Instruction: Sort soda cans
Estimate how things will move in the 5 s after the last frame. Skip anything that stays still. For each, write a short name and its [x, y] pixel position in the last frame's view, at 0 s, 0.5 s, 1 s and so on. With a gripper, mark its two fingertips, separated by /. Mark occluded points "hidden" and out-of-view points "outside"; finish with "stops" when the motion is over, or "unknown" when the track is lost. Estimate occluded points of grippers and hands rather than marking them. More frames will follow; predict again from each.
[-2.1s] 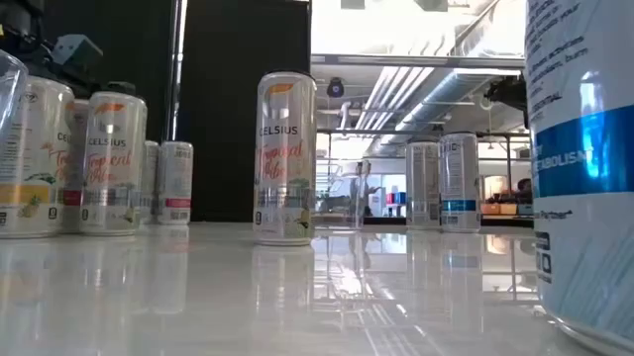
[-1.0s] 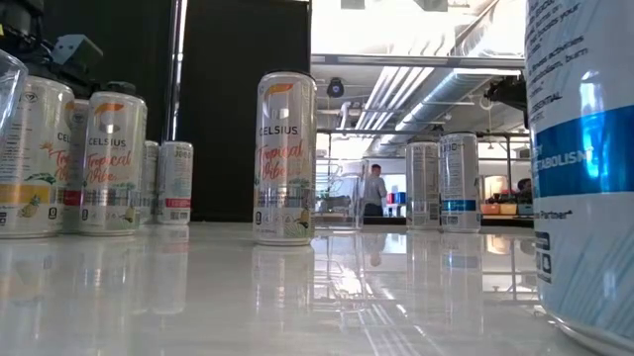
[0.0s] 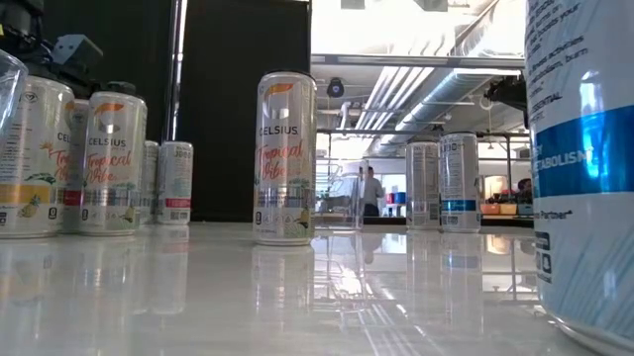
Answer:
robot's right gripper: [495, 97]/[495, 97] [495, 97]/[495, 97] [501, 24]/[501, 24] outside outside [483, 36]/[483, 53] [476, 80]/[489, 93] [468, 121]/[481, 129] [464, 136]/[476, 142] [460, 132]/[471, 141] [457, 131]/[468, 141]

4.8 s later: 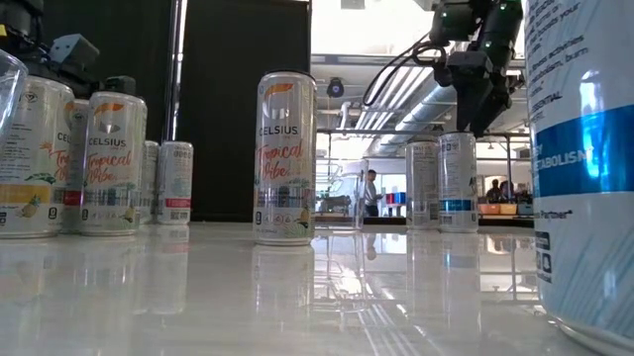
white can with blue band: [458, 182] [457, 182] [457, 182] [464, 155] [495, 61] hidden hidden hidden hidden hidden hidden
robot's right gripper: [459, 132]/[470, 141] [449, 134]/[464, 146] [443, 153]/[458, 158] [454, 132]/[464, 137] outside/[512, 12] outside outside outside outside outside outside

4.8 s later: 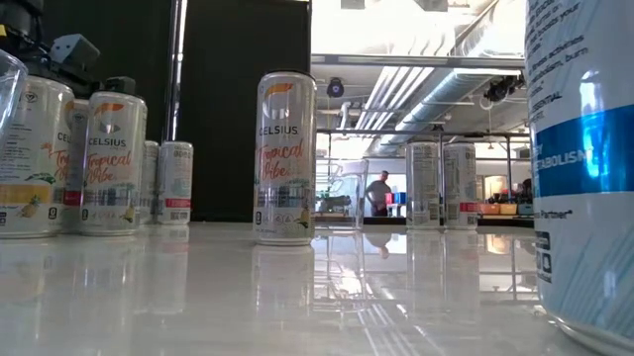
robot's right gripper: outside outside outside outside outside outside outside outside/[610, 33] outside outside outside

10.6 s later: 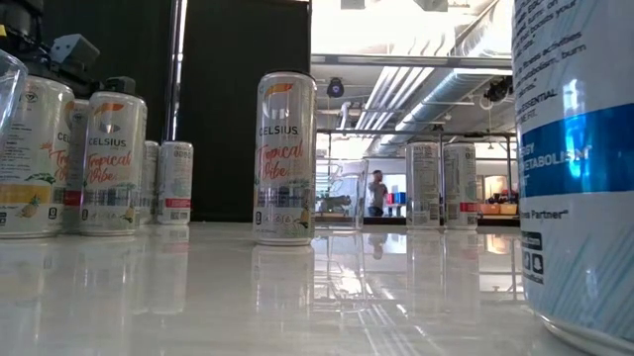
white can with blue band: [589, 153] [589, 153] [589, 153] [589, 153] [589, 153] [589, 153] [590, 153] [591, 153] [591, 153] [584, 152] [541, 96]

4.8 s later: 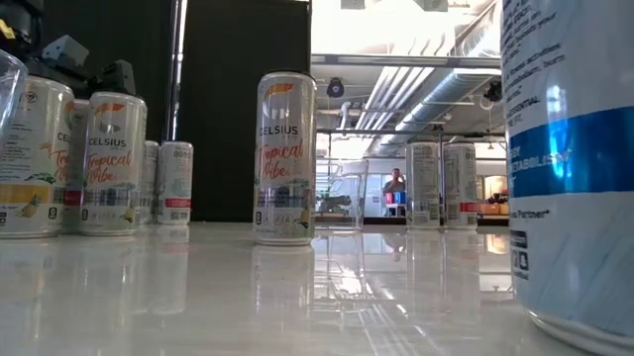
white can with blue band: [580, 151] [495, 33] hidden hidden hidden hidden hidden hidden hidden hidden hidden
clear plastic cup: hidden [630, 160] [630, 160] [628, 160] [615, 158] stops

